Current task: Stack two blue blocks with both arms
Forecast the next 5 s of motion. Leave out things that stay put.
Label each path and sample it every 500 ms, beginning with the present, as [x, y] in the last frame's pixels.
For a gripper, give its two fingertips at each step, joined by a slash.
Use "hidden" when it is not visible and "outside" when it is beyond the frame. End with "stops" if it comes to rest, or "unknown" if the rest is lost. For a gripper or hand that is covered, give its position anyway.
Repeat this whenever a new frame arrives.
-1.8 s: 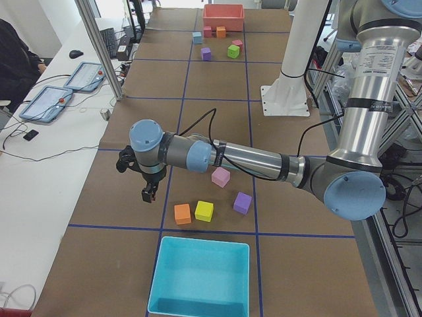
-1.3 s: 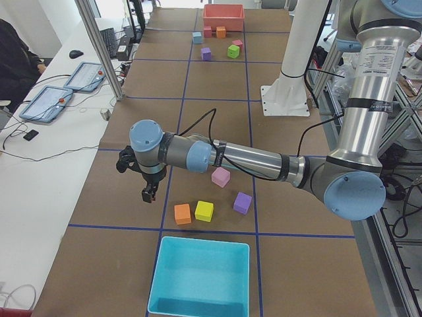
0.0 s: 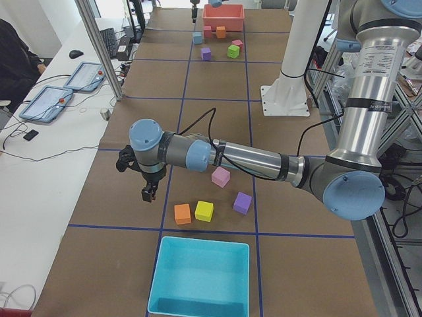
robot's right gripper: [195, 23]/[194, 19] [198, 34]/[196, 29] [199, 34]/[195, 28] [198, 33]/[194, 27] [199, 36]/[195, 29] [199, 37]/[195, 31] [199, 38]/[195, 32] [199, 39]/[195, 33] [198, 40]/[195, 34] [198, 40]/[195, 36] [195, 39]/[192, 35]

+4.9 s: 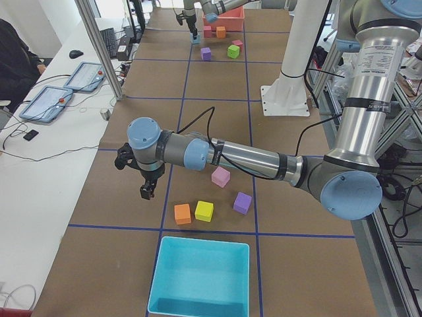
light blue block: [195, 38] [198, 48] [201, 58] [204, 69] [208, 80] [213, 89] [216, 94] stops
robot's left gripper: [151, 195]/[161, 174] [151, 196]/[161, 174] [152, 194]/[161, 172] [152, 193]/[160, 171] [156, 169]/[161, 149] [167, 154]/[167, 137] [172, 149]/[170, 133] [174, 148]/[172, 132] [178, 152]/[175, 137] [188, 156]/[183, 141] [190, 157]/[185, 143]
robot's right gripper: [196, 39]/[193, 36] [190, 33]/[188, 29] [193, 42]/[192, 38] [203, 69]/[203, 64] [207, 83]/[207, 78] [211, 92]/[212, 87] [215, 97]/[216, 91] [216, 98]/[217, 91] [210, 94]/[211, 85] [200, 78]/[200, 70] [197, 70]/[196, 63]

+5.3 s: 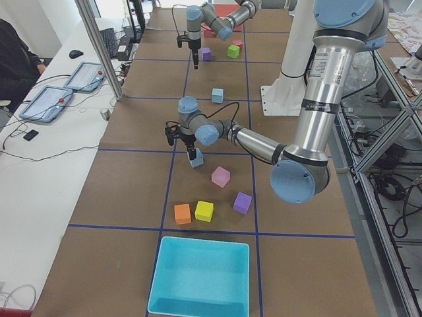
light blue block: [195, 157] [195, 157] [195, 157] [195, 157] [195, 157] [195, 157] [194, 149] [192, 140] [195, 124] [203, 98] [208, 89]
robot's left gripper: [191, 160]/[187, 146] [194, 161]/[190, 147] [195, 162]/[191, 148] [195, 165]/[192, 151] [195, 166]/[192, 152] [195, 165]/[193, 153] [195, 165]/[193, 156] [194, 158]/[192, 149] [190, 125]/[189, 117] [199, 101]/[200, 93] [211, 91]/[213, 84]
robot's right gripper: [197, 69]/[196, 62] [194, 66]/[193, 58] [185, 40]/[183, 33] [182, 18]/[180, 11] [182, 9]/[179, 3] [182, 5]/outside [183, 3]/outside [185, 4]/outside stops

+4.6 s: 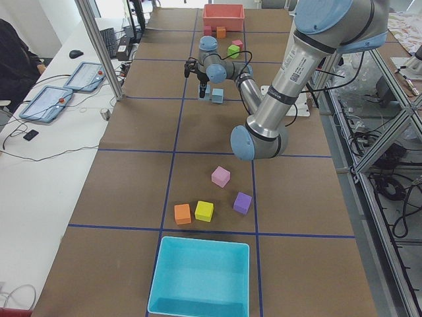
light blue block: [204, 92] [210, 88] [215, 84] [216, 84] stops
robot's left gripper: [202, 98]/[203, 90] [212, 90]/[214, 83] [213, 89]/[216, 83] [212, 90]/[215, 84] [212, 92]/[214, 86] [212, 92]/[214, 86] [213, 92]/[215, 86] [215, 92]/[217, 86] stops

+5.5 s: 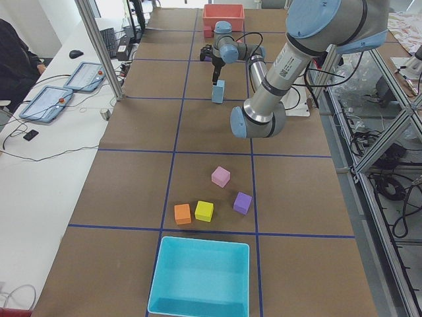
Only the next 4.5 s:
robot's left gripper: [214, 85]/[218, 75] [197, 76]/[202, 65] [168, 110]/[177, 97] [154, 159]/[164, 142] [140, 196]/[152, 176] [139, 213]/[151, 192] stops
robot's right gripper: [187, 4]/outside [187, 4]/outside [188, 4]/outside [187, 4]/outside [185, 4]/outside [185, 4]/outside [185, 6]/[182, 0] [186, 9]/[183, 2] [191, 9]/[189, 3] [201, 8]/[199, 2]

